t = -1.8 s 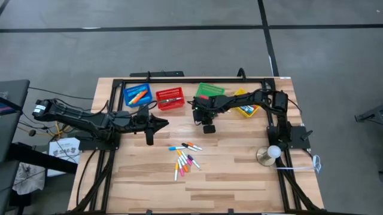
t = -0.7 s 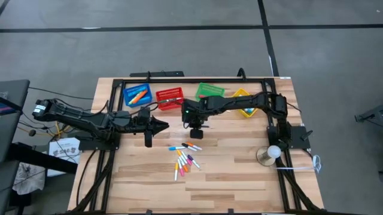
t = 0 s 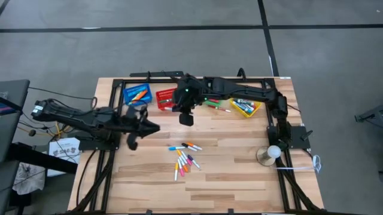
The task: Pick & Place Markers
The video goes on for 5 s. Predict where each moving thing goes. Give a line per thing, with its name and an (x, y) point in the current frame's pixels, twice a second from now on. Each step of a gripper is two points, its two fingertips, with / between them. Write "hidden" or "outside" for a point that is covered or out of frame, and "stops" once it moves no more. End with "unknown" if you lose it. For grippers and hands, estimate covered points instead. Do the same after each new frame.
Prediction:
grey-white marker: (174, 110) (172, 108) (169, 109) (167, 110) (165, 110) (161, 108) (159, 106) (159, 106) (159, 105) (159, 102) (158, 93)
robot's left gripper: (160, 128)/(160, 130) (158, 132)/(157, 135) (163, 115)/(164, 121) (169, 111)/(170, 118) (172, 107)/(173, 113) (172, 105)/(173, 112) (171, 102)/(172, 107) (171, 105)/(171, 107) (171, 105)/(171, 107) (170, 100)/(170, 102) (165, 92)/(166, 93)
robot's right gripper: (173, 111)/(173, 110) (170, 109)/(170, 108) (170, 111)/(170, 110) (167, 112)/(167, 111) (163, 111)/(163, 110) (160, 108)/(160, 107) (158, 108)/(158, 107) (158, 108)/(158, 106) (160, 112)/(160, 105) (180, 106)/(179, 95) (200, 108)/(202, 100)

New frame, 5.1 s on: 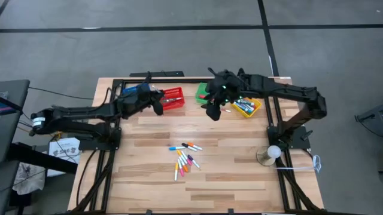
grey-white marker: (157, 91) (163, 91) (169, 91) (173, 100) stops
robot's left gripper: (164, 91)/(165, 92) (168, 95)/(169, 95) (172, 93)/(173, 94) (167, 98)/(169, 100) (174, 106)/(176, 109) (172, 125)/(172, 129) (172, 122)/(173, 125) (174, 118)/(176, 121) (174, 113)/(176, 116) stops
robot's right gripper: (202, 107)/(204, 100) (198, 118)/(200, 112) (201, 112)/(203, 105) (202, 111)/(204, 105) (218, 115)/(222, 109) (220, 118)/(223, 112) (224, 125)/(225, 118) (224, 122)/(224, 115) (222, 116)/(223, 111) (221, 114)/(221, 110) (221, 112)/(222, 107)

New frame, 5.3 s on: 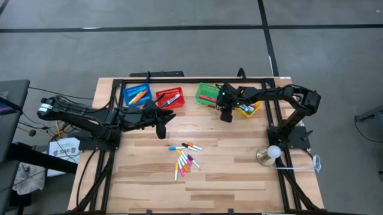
thin red-capped marker: (220, 108) (219, 108) (219, 109) (218, 111) (216, 115) (214, 121) (209, 121) (205, 112) (203, 105) stops
robot's left gripper: (174, 112)/(176, 115) (174, 112)/(176, 115) (174, 112)/(176, 115) (174, 112)/(176, 115) (174, 112)/(176, 115) (174, 112)/(176, 115) (175, 114)/(176, 117) (178, 115)/(179, 118) (184, 106)/(185, 114) (195, 103)/(196, 111) (198, 103)/(198, 110)
robot's right gripper: (220, 111)/(221, 107) (220, 111)/(221, 107) (221, 115)/(222, 111) (220, 114)/(221, 110) (220, 120)/(220, 119) (219, 127)/(219, 127) (214, 126)/(214, 125) (206, 115)/(206, 115) (205, 108)/(205, 107) stops

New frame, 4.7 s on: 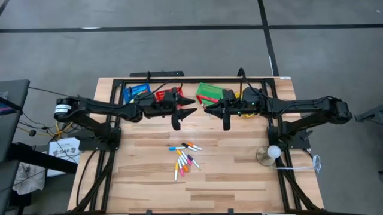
thin red-capped marker: (203, 106) (203, 106) (202, 107) (202, 107) (202, 106) (202, 105) (202, 105) (202, 105) (202, 105) (201, 105) (195, 104)
robot's left gripper: (196, 102)/(197, 109) (198, 102)/(198, 109) (197, 100)/(198, 107) (197, 100)/(198, 107) (197, 97)/(197, 104) (202, 98)/(202, 105) stops
robot's right gripper: (204, 110)/(204, 109) (204, 110)/(204, 109) (203, 111)/(203, 111) (202, 111)/(202, 110) (202, 110)/(202, 109) (203, 109)/(203, 108) (203, 109)/(203, 108) (203, 109)/(203, 108) (203, 113)/(202, 109) (202, 114)/(203, 104) (205, 105)/(207, 95)

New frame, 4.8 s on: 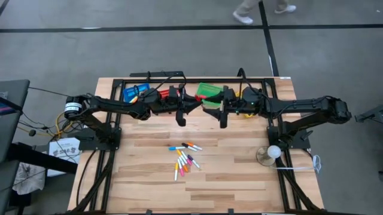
thin red-capped marker: (201, 105) (187, 103) (175, 100) hidden (169, 97) (170, 98) stops
robot's left gripper: (202, 101)/(202, 103) (193, 100)/(194, 102) (171, 92)/(172, 94) (162, 96)/(163, 98) (167, 91)/(168, 92) (165, 89)/(167, 91) (165, 89)/(167, 91) (171, 103)/(172, 106) (164, 132)/(163, 135) (162, 143)/(161, 147) (159, 108)/(160, 111)
robot's right gripper: (203, 110)/(204, 100) (209, 103)/(212, 93) (211, 107)/(214, 98) (211, 107)/(214, 99) (211, 107)/(214, 98) (211, 107)/(214, 98) (211, 107)/(214, 98) (208, 115)/(210, 105) (193, 135)/(195, 126) (188, 135)/(191, 127) (207, 92)/(211, 83)

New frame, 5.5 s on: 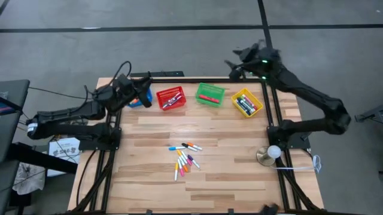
robot's right gripper: (225, 60)/(232, 52) (208, 89)/(211, 82) (209, 99)/(210, 93) (209, 98)/(209, 95) (209, 104)/(210, 99) (208, 103)/(208, 99) (207, 99)/(207, 98) (208, 99)/(208, 99) (210, 103)/(210, 98) (212, 105)/(212, 99) (213, 106)/(213, 102)

